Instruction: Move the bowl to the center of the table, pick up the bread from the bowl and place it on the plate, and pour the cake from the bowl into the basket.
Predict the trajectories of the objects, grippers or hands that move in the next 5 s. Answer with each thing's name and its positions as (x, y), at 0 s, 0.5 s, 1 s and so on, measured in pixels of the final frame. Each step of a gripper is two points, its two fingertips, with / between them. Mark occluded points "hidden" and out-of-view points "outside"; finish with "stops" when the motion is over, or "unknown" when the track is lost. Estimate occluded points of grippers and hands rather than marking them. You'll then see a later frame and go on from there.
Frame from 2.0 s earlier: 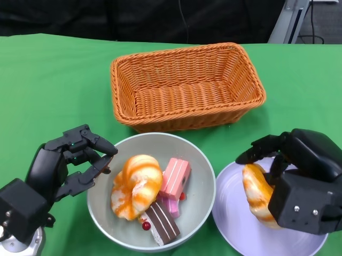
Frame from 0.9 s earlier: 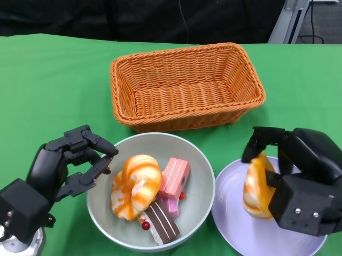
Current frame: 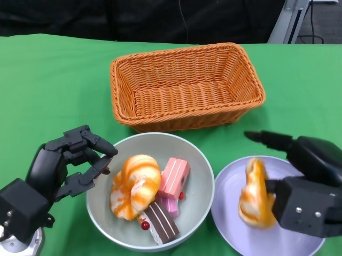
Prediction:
orange ring-shaped bread: (257, 194) (254, 183) (260, 180) (266, 202) (267, 199) (248, 173) (249, 177) stops
left gripper: (111, 156)/(116, 152) (110, 156)/(116, 152) (110, 156)/(115, 152) (110, 157)/(116, 153) (112, 158)/(118, 154) (113, 159)/(119, 155) (113, 159)/(120, 155) (112, 159)/(118, 154) (106, 148)/(112, 142) (93, 129)/(98, 123) (84, 114)/(87, 108)
right gripper: (258, 185)/(245, 134) (261, 174)/(251, 158) (266, 176)/(260, 159) (271, 188)/(263, 154) (276, 177)/(270, 140) (278, 133)/(278, 113) (282, 131)/(278, 108) (262, 150)/(253, 106) (241, 178)/(228, 122) (217, 188)/(201, 132) (188, 202)/(166, 148)

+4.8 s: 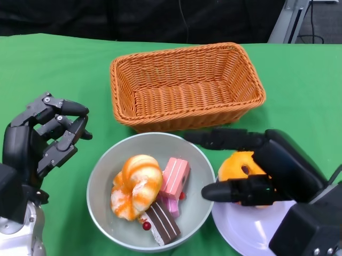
striped ring-shaped bread: (136, 187) (136, 187) (136, 187) (136, 187) (136, 187) (134, 185) (132, 183) (131, 181) (128, 180) (116, 190) (110, 195)
gray bowl: (151, 192) (151, 192) (151, 192) (151, 192) (151, 192) (149, 191) (146, 190) (145, 186) stops
left gripper: (85, 117)/(88, 111) (83, 110)/(85, 104) (75, 117)/(77, 111) (66, 123)/(70, 117) (62, 124)/(65, 118) (61, 124)/(65, 118) (61, 123)/(65, 117) (63, 122)/(66, 117) (61, 125)/(64, 119) (61, 126)/(65, 121) (60, 127)/(64, 122)
right gripper: (202, 193)/(184, 137) (167, 215)/(137, 165) (162, 217)/(130, 171) (157, 218)/(122, 177) (152, 218)/(116, 178) (146, 215)/(115, 184) (139, 212)/(114, 191) (137, 209)/(115, 193) (130, 206)/(111, 192) (128, 193)/(111, 179) (130, 188)/(112, 176)

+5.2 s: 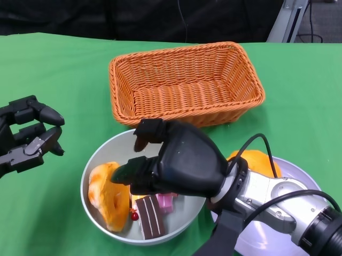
striped ring-shaped bread: (110, 195) (110, 195) (110, 196) (110, 196) (110, 196) (110, 196) (110, 196) (111, 197) (116, 197) (121, 196) (123, 196)
left gripper: (60, 128)/(64, 123) (59, 127)/(62, 122) (56, 125)/(60, 119) (53, 124)/(58, 119) (50, 124)/(52, 120) (48, 125)/(52, 121) (45, 130)/(51, 126) (48, 131)/(51, 126) stops
right gripper: (131, 189)/(112, 179) (130, 202)/(88, 175) (132, 220)/(82, 195) (128, 218)/(73, 194) (122, 214)/(67, 190) (123, 214)/(70, 191) (127, 213)/(79, 194) (127, 214)/(81, 196) (135, 210)/(95, 195) (144, 207)/(109, 195) (154, 211)/(113, 196)

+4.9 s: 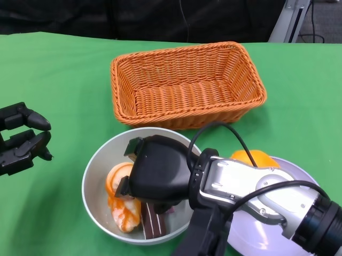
striped ring-shaped bread: (125, 196) (119, 197) (121, 197) (121, 197) (121, 197) (122, 197) (128, 194) (133, 191) (128, 175) (134, 164) (149, 162)
right gripper: (155, 209)/(116, 196) (150, 219)/(101, 198) (139, 220)/(105, 204) (137, 219)/(106, 205) (136, 219)/(105, 206) (137, 216)/(107, 204) (147, 208)/(124, 197) (157, 200)/(140, 189) (160, 192)/(147, 179) (170, 176)/(160, 168) (186, 169)/(178, 165)

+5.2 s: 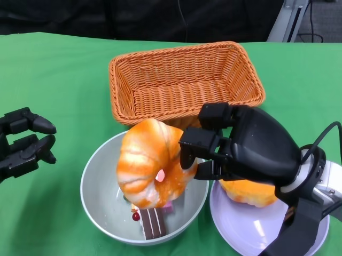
striped ring-shaped bread: (156, 164) (170, 163) (187, 167) (210, 174) (225, 183) (238, 190) (250, 196) (258, 209) (267, 222) (272, 226) (276, 225)
left gripper: (53, 137)/(55, 131) (53, 137)/(55, 131) (51, 138)/(52, 132) (49, 138)/(50, 132) (47, 139)/(49, 133) (46, 138)/(47, 132) (43, 138)/(45, 132) (41, 138)/(43, 133) (40, 139)/(41, 133) stops
right gripper: (193, 171)/(185, 167) (206, 173)/(199, 167) (222, 181)/(217, 173) (245, 191)/(240, 182) (261, 200)/(252, 189) (274, 207)/(261, 195) (285, 213)/(271, 201) (294, 223)/(279, 213) (302, 235)/(287, 226) (307, 237)/(292, 228) (312, 234)/(294, 223)

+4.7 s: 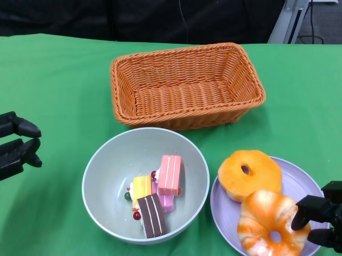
striped ring-shaped bread: (273, 226) (278, 225) (283, 214) (285, 232) stops
left gripper: (38, 140)/(40, 134) (38, 140)/(40, 134) (38, 140)/(40, 134) (38, 140)/(40, 135) (39, 139)/(41, 135) (47, 137)/(51, 132) (56, 134)/(61, 129) (70, 171)/(88, 134) (80, 219)/(115, 167) (86, 249)/(132, 209) (97, 247)/(135, 228)
right gripper: (308, 236)/(293, 228) (314, 233)/(294, 220) (316, 228)/(289, 194) (312, 216)/(292, 182) (301, 183)/(290, 151) (291, 167)/(282, 142) (282, 150)/(275, 133) (279, 143)/(273, 133) (281, 139)/(274, 134) (283, 137)/(275, 131) (282, 135)/(275, 130)

